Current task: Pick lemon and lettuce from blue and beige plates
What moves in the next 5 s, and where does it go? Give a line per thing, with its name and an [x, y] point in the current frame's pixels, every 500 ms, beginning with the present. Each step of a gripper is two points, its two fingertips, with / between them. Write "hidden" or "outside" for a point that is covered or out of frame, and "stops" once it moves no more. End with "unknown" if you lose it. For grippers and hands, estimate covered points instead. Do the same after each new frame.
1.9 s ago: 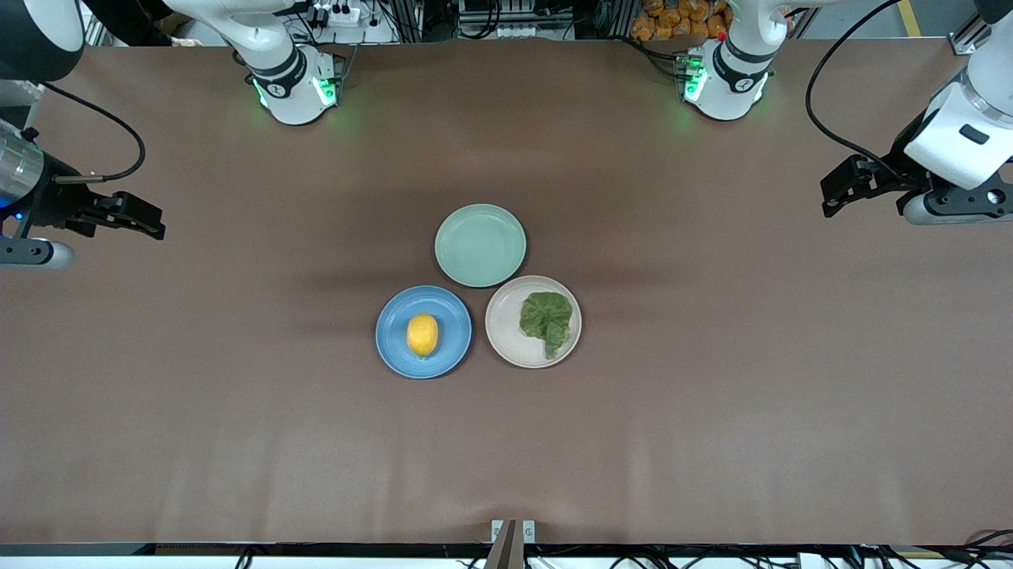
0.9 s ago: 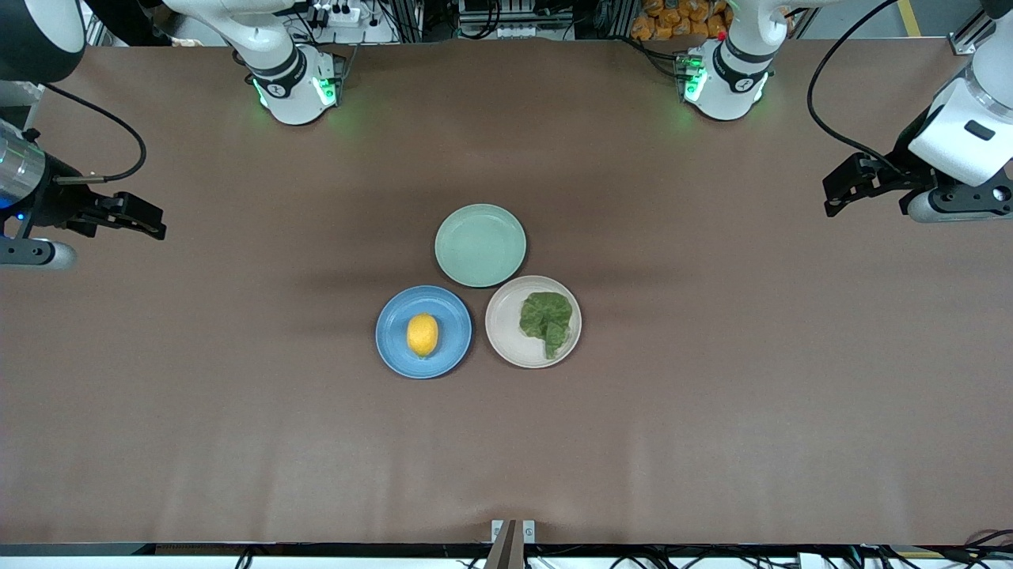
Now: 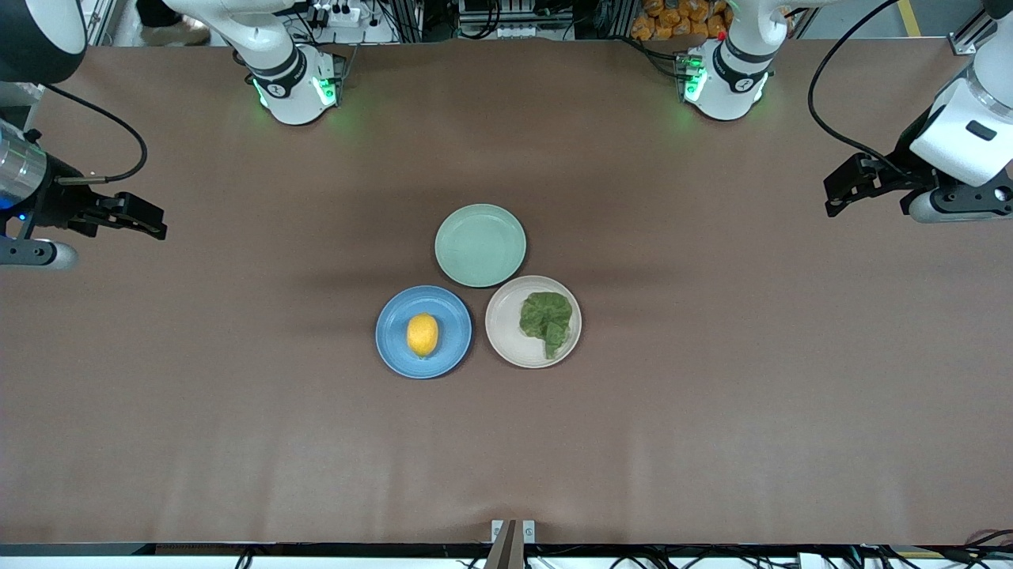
yellow lemon: [423, 335] [423, 335] [423, 335] [423, 335] [423, 335] [423, 335] [423, 335] [421, 332] [413, 330] [359, 332] [270, 339]
robot's left gripper: [831, 212]/[899, 209] [805, 217]/[870, 217] [743, 226]/[806, 232] [681, 240]/[738, 247] [621, 266]/[676, 270] [578, 294]/[627, 296] [548, 312]/[593, 313] [524, 317]/[567, 322] [523, 317]/[564, 324] [526, 316]/[562, 324] [538, 320]/[550, 323]
robot's right gripper: [99, 231]/[162, 233] [99, 230]/[162, 232] [99, 230]/[162, 232] [141, 256]/[200, 259] [281, 332]/[329, 340] [375, 335]/[417, 342] [387, 338]/[429, 343] [391, 338]/[428, 343] [397, 342]/[424, 345] [336, 346]/[367, 347] [214, 356]/[244, 348]

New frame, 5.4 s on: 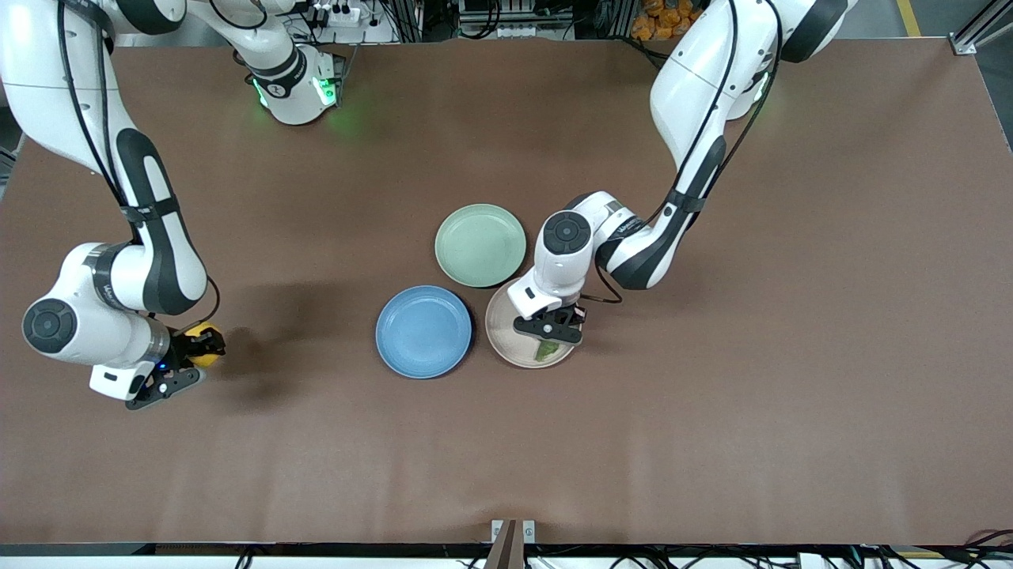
green lettuce leaf: [546, 326] [551, 330] [569, 337] [607, 348] [670, 359] [768, 363] [757, 348] [730, 343] [715, 346] stops
robot's left gripper: [548, 325]/[550, 325] [552, 328]/[554, 329] [566, 331]/[568, 331] [600, 343]/[602, 343] [672, 351]/[674, 351] [777, 358]/[779, 358] [754, 343]/[756, 343] [735, 339]/[737, 339] [748, 366]/[783, 366] [798, 349]/[856, 348] [827, 303]/[892, 301]
robot's right gripper: [193, 363]/[220, 351] [196, 359]/[226, 344] [183, 361]/[223, 341] [132, 327]/[182, 309] [112, 244]/[173, 238] [111, 229]/[174, 223] [108, 231]/[171, 224] stops

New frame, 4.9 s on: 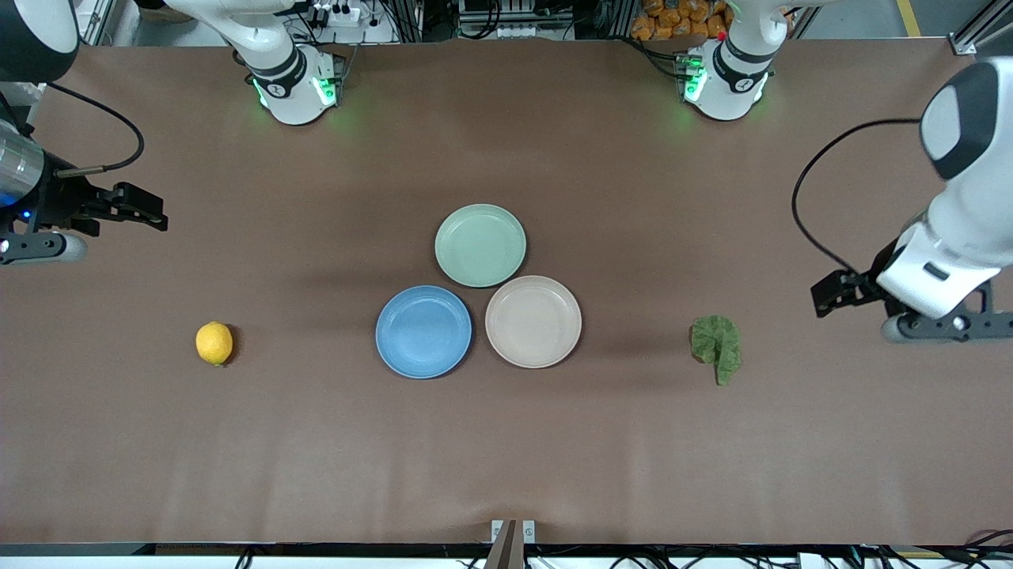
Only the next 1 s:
robot's left gripper: [820, 314]/[884, 313] [845, 271]/[915, 268] [852, 258]/[925, 255]

